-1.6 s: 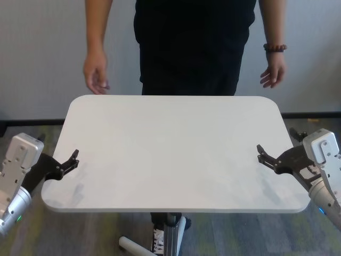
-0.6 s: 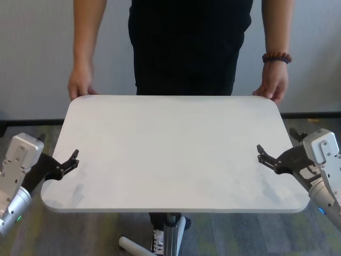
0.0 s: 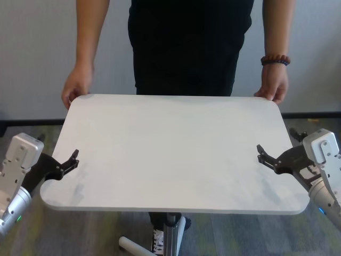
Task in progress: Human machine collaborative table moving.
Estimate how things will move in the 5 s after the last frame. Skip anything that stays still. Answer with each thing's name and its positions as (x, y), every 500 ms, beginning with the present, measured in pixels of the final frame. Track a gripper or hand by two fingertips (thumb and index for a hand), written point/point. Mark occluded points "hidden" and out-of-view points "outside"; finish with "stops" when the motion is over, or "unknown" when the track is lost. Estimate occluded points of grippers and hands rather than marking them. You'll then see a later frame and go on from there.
hand on the right: (269, 99)/(277, 104) (268, 98)/(274, 102) (264, 95)/(270, 98) (254, 89)/(256, 92) (338, 57)/(339, 67) (302, 81)/(310, 91) (265, 105)/(281, 115) (265, 105)/(280, 112) stops
robot's left gripper: (40, 133)/(72, 148) (40, 133)/(72, 148) (40, 133)/(72, 148) (41, 132)/(72, 148) (40, 138)/(70, 158) (38, 165)/(65, 191) (54, 188)/(75, 217) (70, 192)/(85, 222) (74, 190)/(87, 218) (81, 186)/(92, 212) (86, 182)/(95, 207)
robot's right gripper: (257, 146)/(287, 131) (257, 146)/(287, 131) (257, 146)/(287, 131) (257, 148)/(286, 132) (254, 160)/(282, 140) (251, 193)/(276, 166) (255, 224)/(274, 193) (260, 234)/(276, 204) (257, 232)/(270, 203) (253, 225)/(265, 197) (252, 218)/(264, 191)

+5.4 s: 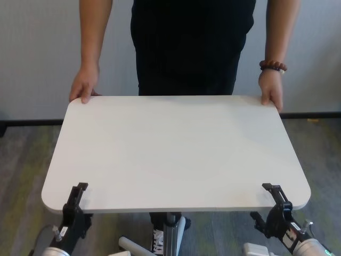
robot's left gripper: (86, 177)/(92, 202) (84, 171)/(90, 195) (85, 171)/(91, 195) (83, 175)/(88, 198) (80, 177)/(86, 200) stops
robot's right gripper: (251, 214)/(263, 187) (251, 209)/(262, 183) (251, 208)/(263, 182) (250, 209)/(261, 183) (249, 209)/(260, 183) (248, 208)/(259, 182) (248, 207)/(259, 181) (248, 207)/(259, 181) (248, 208)/(259, 181) (248, 207)/(259, 182) (249, 204)/(258, 184)

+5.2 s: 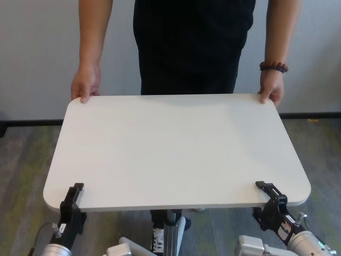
white pedestal table: (174, 157) (174, 157) (174, 157) (174, 157) (174, 157) (174, 156) (172, 156) (171, 154) (171, 147) (173, 139) (177, 133)
hand on the left: (84, 102)/(74, 104) (84, 102)/(74, 104) (84, 102)/(74, 104) (84, 102)/(74, 104) (84, 101)/(74, 103) (84, 100)/(74, 102) (81, 98)/(71, 101) (78, 95)/(68, 97) (76, 87)/(65, 90) (77, 79)/(65, 82) (81, 73)/(68, 76)
hand on the right: (264, 102)/(275, 108) (263, 103)/(274, 108) (263, 103)/(274, 108) (263, 102)/(275, 107) (263, 101)/(275, 107) (263, 101)/(275, 106) (262, 100)/(274, 105) (262, 97)/(275, 102) (264, 89)/(277, 96) (266, 82)/(280, 90) (269, 78)/(284, 86)
robot's left gripper: (82, 179)/(87, 196) (83, 183)/(85, 193) (83, 185)/(85, 192) (83, 186)/(85, 192) (83, 186)/(85, 192) (83, 186)/(85, 192) (82, 186)/(83, 192) (79, 182)/(80, 189) (77, 170)/(79, 177) (76, 159)/(78, 166) (78, 149)/(80, 156)
robot's right gripper: (250, 203)/(257, 186) (252, 199)/(256, 189) (252, 198)/(256, 191) (252, 199)/(255, 191) (252, 199)/(255, 191) (251, 199)/(254, 191) (248, 200)/(251, 192) (249, 198)/(252, 190) (249, 189)/(252, 181) (246, 180)/(249, 172) (244, 172)/(247, 163)

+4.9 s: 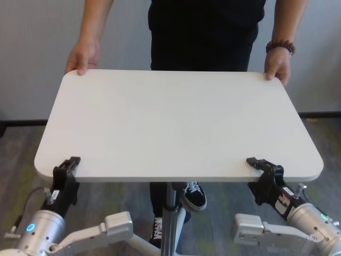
white pedestal table: (176, 134) (179, 129) (181, 125) (182, 121) (184, 118) (185, 117) (186, 116) (186, 117) (186, 121) (187, 124) (188, 128)
hand on the left: (80, 74)/(67, 77) (83, 69)/(71, 71) (86, 64)/(74, 66) (90, 61)/(77, 61) (94, 58)/(80, 57) (97, 57)/(83, 57) (99, 57)/(85, 57) (101, 60)/(87, 60) (102, 65)/(88, 65) (103, 70)/(90, 70) (104, 74)/(91, 74)
hand on the right: (269, 79)/(283, 87) (271, 77)/(286, 85) (273, 73)/(288, 81) (274, 68)/(289, 77) (275, 64)/(289, 73) (275, 63)/(289, 72) (274, 62)/(289, 70) (273, 65)/(288, 73) (272, 69)/(286, 77) (270, 73)/(284, 81) (269, 76)/(283, 84)
robot's left gripper: (78, 151)/(79, 158) (81, 141)/(82, 149) (84, 136)/(86, 144) (87, 131)/(88, 139) (89, 127)/(90, 134) (92, 124)/(93, 132) (95, 123)/(96, 130) (98, 125)/(99, 132) (100, 130)/(101, 137) (100, 136)/(101, 143) (102, 142)/(103, 149)
robot's right gripper: (244, 173)/(247, 165) (244, 167)/(247, 159) (242, 163)/(245, 154) (240, 157)/(243, 149) (239, 153)/(241, 145) (237, 150)/(239, 142) (236, 149)/(238, 141) (234, 151)/(237, 143) (233, 155)/(235, 147) (231, 159)/(233, 151) (232, 162)/(233, 154)

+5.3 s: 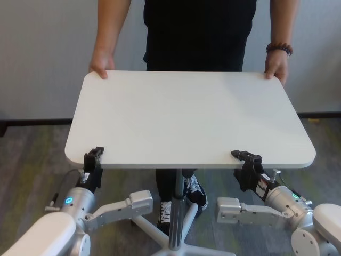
white pedestal table: (188, 130) (188, 132) (189, 134) (188, 136) (186, 137) (186, 137) (186, 137) (186, 138) (186, 138) (186, 140) (186, 141)
hand on the left: (104, 77)/(91, 77) (105, 80)/(92, 80) (106, 83)/(93, 83) (106, 84)/(93, 84) (104, 85)/(92, 85) (104, 86)/(92, 86) (104, 87)/(91, 86) (104, 87)/(91, 86) stops
hand on the right: (269, 78)/(282, 85) (269, 80)/(283, 87) (268, 82)/(283, 89) (268, 84)/(282, 90) (266, 84)/(280, 91) (266, 84)/(280, 91) (267, 85)/(281, 92) stops
robot's left gripper: (102, 145)/(103, 152) (103, 149)/(103, 156) (103, 152)/(104, 159) (103, 156)/(103, 162) (103, 156)/(103, 163) (103, 156)/(103, 163) (103, 154)/(104, 164) (102, 150)/(104, 168) (102, 147)/(105, 171) (101, 149)/(104, 174) (97, 154)/(98, 180)
robot's right gripper: (232, 163)/(234, 156) (232, 165)/(233, 158) (231, 167)/(233, 160) (230, 170)/(232, 162) (229, 171)/(231, 163) (229, 171)/(231, 162) (228, 174)/(231, 160) (227, 178)/(232, 156) (227, 180)/(233, 154) (228, 181)/(233, 154) (230, 186)/(235, 159)

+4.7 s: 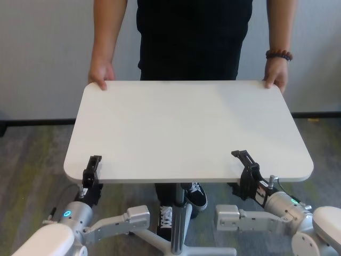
hand on the left: (104, 89)/(91, 88) (103, 90)/(90, 89) (103, 91)/(89, 90) (99, 92)/(86, 94) (89, 100)/(79, 105) (80, 113)/(75, 115) (78, 117)/(73, 120) (76, 122)/(71, 125) stops
hand on the right: (268, 87)/(282, 93) (267, 87)/(282, 94) (267, 88)/(282, 95) (270, 94)/(285, 100) (276, 104)/(290, 107) (282, 110)/(292, 112) (287, 114)/(294, 116) (287, 118)/(295, 119) stops
robot's left gripper: (100, 150)/(102, 176) (94, 157)/(95, 183) (81, 163)/(86, 191) (69, 162)/(77, 191) (61, 154)/(81, 180) (56, 152)/(85, 173) (62, 163)/(91, 186) (68, 173)/(96, 198) (68, 180)/(97, 204) stops
robot's right gripper: (229, 182)/(234, 156) (231, 189)/(235, 162) (229, 199)/(235, 170) (226, 197)/(236, 167) (216, 187)/(232, 156) (208, 182)/(230, 152) (209, 189)/(232, 158) (208, 200)/(232, 167) (206, 209)/(230, 175) (206, 215)/(230, 181) (206, 215)/(230, 182)

